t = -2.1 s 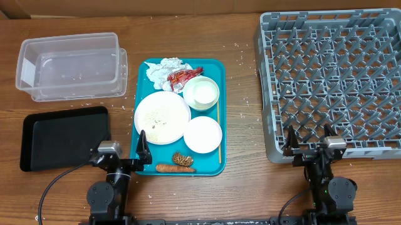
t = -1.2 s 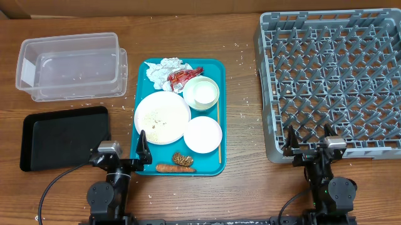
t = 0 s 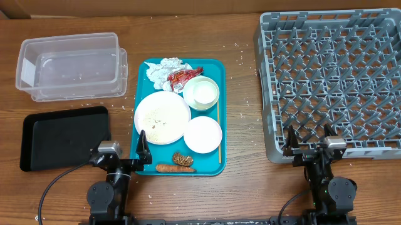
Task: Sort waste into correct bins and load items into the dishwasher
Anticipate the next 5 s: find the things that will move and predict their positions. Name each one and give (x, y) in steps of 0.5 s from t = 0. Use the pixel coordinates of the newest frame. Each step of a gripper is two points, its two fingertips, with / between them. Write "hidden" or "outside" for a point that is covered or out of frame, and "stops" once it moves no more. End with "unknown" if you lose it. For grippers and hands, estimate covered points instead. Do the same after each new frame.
crumpled white napkin: (171, 73) (171, 73) (171, 73) (171, 73) (171, 73) (171, 73) (171, 73) (171, 73) (171, 73) (172, 73) (169, 65)
robot's left gripper: (110, 133)/(142, 131) (119, 132)/(148, 132) (121, 120)/(148, 128) (139, 71)/(166, 71) (149, 47)/(177, 45) (163, 55)/(188, 55) (168, 60)/(191, 62) (168, 69)/(187, 68) (171, 65)/(185, 64) (177, 67)/(177, 67) (174, 42)/(175, 42)

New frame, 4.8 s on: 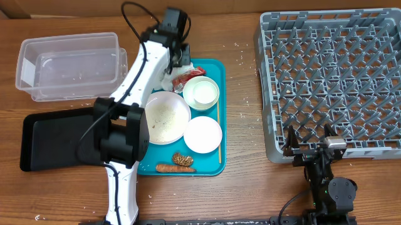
crumpled white napkin: (174, 72) (162, 57) (91, 57) (84, 71) (76, 86) (76, 86) (75, 86) (77, 85) (81, 72) stops
robot's left gripper: (176, 58)/(177, 58) (157, 34)/(158, 34) (74, 36)/(74, 36) (52, 46)/(72, 28) (66, 56)/(78, 47) (43, 101)/(67, 79) (69, 101)/(86, 82) (74, 93)/(82, 84) (71, 74)/(79, 63) (141, 51)/(165, 43) (174, 61)/(197, 62)

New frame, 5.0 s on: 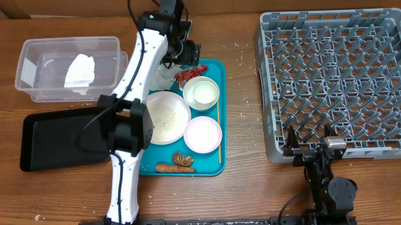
red wrapper: (190, 75) (190, 75) (190, 75) (189, 58) (131, 38) (75, 67) (68, 81) stops
robot's left gripper: (174, 61)/(197, 62) (173, 72)/(188, 73) (174, 73)/(182, 74) (177, 69)/(177, 69) (127, 30)/(127, 30) (49, 68)/(66, 48) (85, 58)/(110, 38) (151, 50)/(175, 46) (173, 70)/(192, 68) (172, 72)/(183, 71) (167, 62)/(167, 62)

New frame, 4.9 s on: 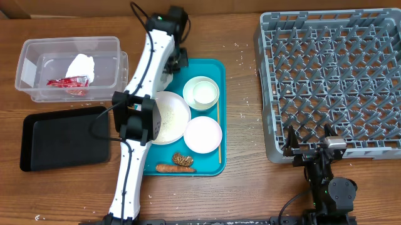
crumpled white napkin: (162, 73) hidden (74, 74) stops
robot's left gripper: (172, 71)/(173, 71) (91, 25)/(91, 25) (68, 66)/(94, 47) (144, 53)/(174, 50) (162, 71)/(194, 71) (147, 64)/(183, 60) (157, 90)/(190, 88) (182, 78)/(202, 76) (172, 71)/(196, 68) (161, 81)/(186, 75) (147, 100)/(172, 94)

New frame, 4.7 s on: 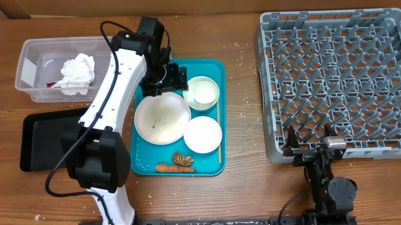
robot's left gripper: (161, 93)/(187, 88) (150, 105)/(175, 101) (139, 85)/(168, 80) (105, 58)/(133, 48) stops
robot's right gripper: (290, 127)/(323, 124) (290, 127)/(323, 124) (290, 126)/(323, 124) (290, 126)/(323, 124) (262, 153)/(290, 126) (284, 140)/(317, 113) (256, 63)/(280, 45) (180, 93)/(203, 77) (181, 94)/(204, 85) (181, 97)/(198, 92) (189, 99)/(194, 97)

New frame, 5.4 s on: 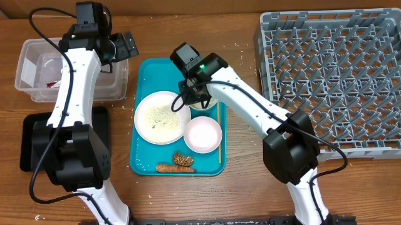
white cup: (204, 92) (258, 60) (313, 28) (301, 46) (303, 43) (302, 44) (304, 45) (309, 54) (311, 59) stops
robot's right gripper: (195, 97)/(195, 97) (251, 36)/(251, 36) (321, 24)/(321, 24) (309, 40)/(309, 40) (311, 36)/(311, 36) (309, 38)/(309, 38) (315, 42)/(315, 42) (335, 62)/(336, 64) (348, 55)/(348, 56) (294, 38)/(295, 39) (308, 45)/(308, 45)

